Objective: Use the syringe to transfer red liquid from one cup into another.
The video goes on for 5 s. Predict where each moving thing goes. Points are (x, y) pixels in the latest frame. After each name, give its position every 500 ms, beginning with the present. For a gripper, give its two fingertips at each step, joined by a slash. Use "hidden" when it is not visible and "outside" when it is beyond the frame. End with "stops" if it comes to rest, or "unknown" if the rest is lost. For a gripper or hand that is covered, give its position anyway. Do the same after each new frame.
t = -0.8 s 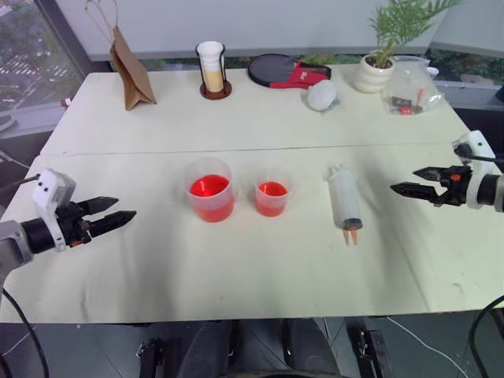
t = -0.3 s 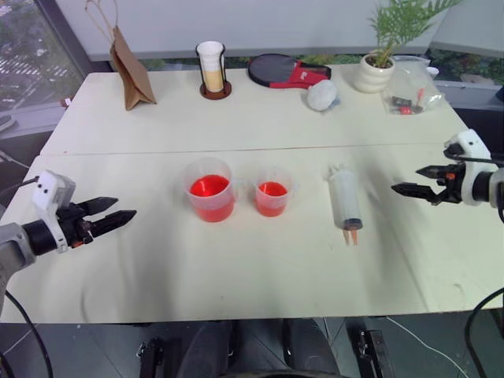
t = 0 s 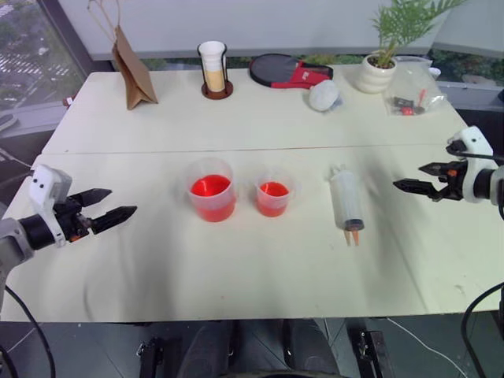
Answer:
large clear syringe: (347, 202) (347, 202) (347, 202) (289, 163) (231, 124) (194, 117) (197, 133) (200, 150) (199, 151) (197, 146) (193, 134)
left gripper: (137, 207)/(112, 191) (153, 182)/(136, 151) (201, 196)/(190, 158) (177, 177)/(162, 143) (154, 159)/(135, 129) (144, 137)/(124, 111) (167, 126)/(155, 109) (191, 116)/(186, 108) (195, 110)/(192, 104) (193, 101)/(189, 94) (178, 103)/(174, 95)
right gripper: (392, 183)/(418, 169) (360, 165)/(365, 163) (328, 195)/(340, 189) (270, 158)/(287, 148) (213, 121)/(234, 108) (177, 120)/(197, 103) (181, 136)/(200, 118) (184, 151)/(202, 133) (184, 155)/(202, 136) (183, 152)/(201, 134) (179, 143)/(198, 125)

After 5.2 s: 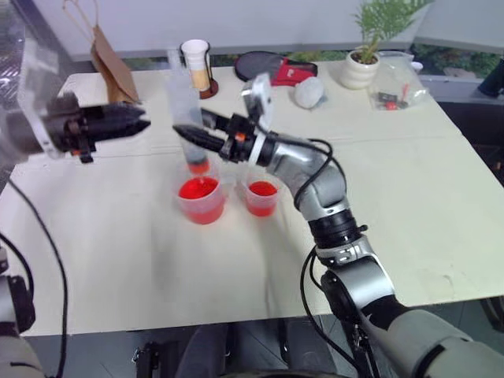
large clear syringe: (187, 118) (248, 65) (286, 109) (280, 121) (283, 125) (281, 130) (282, 132) (282, 128) (365, 72) (359, 127) (353, 181)
left gripper: (151, 123)/(146, 112) (148, 111)/(142, 101) (210, 91)/(206, 80) (285, 69)/(282, 58) (293, 67)/(291, 61) (289, 77)/(287, 71) (289, 86)/(287, 80) (287, 80)/(288, 64) (216, 142)/(213, 128) (217, 141)/(211, 126) (219, 140)/(210, 124)
right gripper: (172, 127)/(194, 110) (234, 44)/(260, 37) (269, 113)/(293, 104) (265, 127)/(287, 117) (266, 130)/(289, 120) (265, 135)/(287, 122) (266, 132)/(289, 119) (265, 125)/(289, 113) (352, 57)/(373, 55) (350, 92)/(365, 89) (347, 126)/(356, 123)

